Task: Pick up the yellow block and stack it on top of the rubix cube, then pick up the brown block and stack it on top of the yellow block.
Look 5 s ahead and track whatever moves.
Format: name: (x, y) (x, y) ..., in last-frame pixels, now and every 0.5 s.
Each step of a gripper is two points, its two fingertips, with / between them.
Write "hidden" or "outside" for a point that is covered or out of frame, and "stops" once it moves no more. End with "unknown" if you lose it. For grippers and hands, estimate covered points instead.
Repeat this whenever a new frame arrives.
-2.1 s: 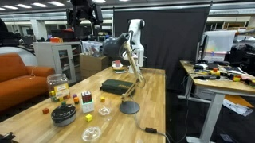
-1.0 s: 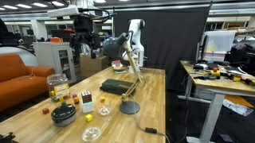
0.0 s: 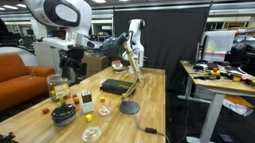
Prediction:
gripper: (77, 84)/(65, 79) (76, 88)/(64, 82) (74, 95)/(62, 89) (73, 101)/(60, 96) (73, 103)/(60, 97) (76, 115)/(61, 111) (78, 115)/(64, 111) (82, 115)/(69, 111) (88, 118)/(76, 113) (90, 118)/(79, 114) (92, 118)/(82, 114)

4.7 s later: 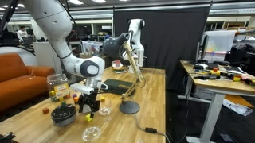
yellow block: (89, 118) (89, 118) (89, 118) (88, 116) (84, 105) (81, 95) (78, 87) (76, 86) (78, 83) (80, 84) (82, 87)
gripper: (91, 118)/(81, 113) (93, 119)/(83, 115) (93, 120)/(85, 117) (90, 121)/(87, 120) (91, 116)/(88, 115) (88, 97)/(85, 96) (79, 90)/(75, 90) (79, 90)/(75, 90) (79, 83)/(75, 83) (86, 86)/(82, 86) (89, 86)/(85, 87)

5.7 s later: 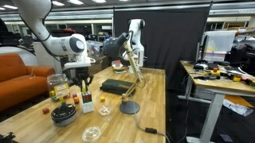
gripper: (87, 91)/(83, 92) (86, 93)/(82, 93) (88, 93)/(84, 93) (90, 92)/(85, 93) (92, 93)/(80, 94) (93, 87)/(80, 89) (81, 77)/(67, 78) (68, 79)/(51, 78) (67, 81)/(51, 80) (58, 92)/(42, 91) (56, 94)/(40, 92)

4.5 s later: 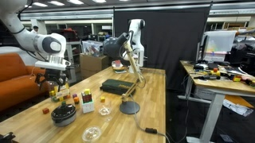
gripper: (59, 91)/(42, 90) (56, 94)/(40, 92) (52, 95)/(35, 94) (44, 101)/(28, 100) (46, 102)/(31, 101) (48, 105)/(33, 103) (50, 108)/(36, 106) (50, 109)/(37, 107) (52, 110)/(39, 108) (52, 110)/(41, 108) (49, 111)/(45, 110)

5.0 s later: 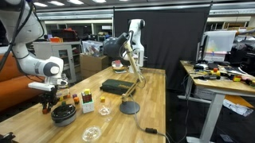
brown block: (46, 111) (46, 107) (45, 93) (47, 87) (51, 83) (60, 82) (70, 81) (78, 80) (80, 80) (83, 82) (87, 84)
gripper: (49, 111)/(45, 110) (50, 108)/(46, 107) (49, 92)/(45, 92) (55, 82)/(51, 82) (54, 83)/(49, 83) (68, 80)/(64, 80) (81, 80)/(78, 80) (81, 80)/(78, 80) (83, 80)/(80, 80) (86, 82)/(82, 82) (90, 85)/(86, 85)

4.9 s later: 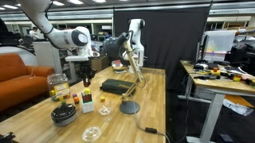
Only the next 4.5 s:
gripper: (89, 85)/(86, 85) (90, 86)/(86, 86) (90, 86)/(86, 86) (90, 86)/(86, 87) (89, 88)/(85, 88) (89, 89)/(85, 89) (89, 88)/(85, 89) (89, 88)/(85, 89) (89, 89)/(85, 89) (92, 88)/(81, 88)

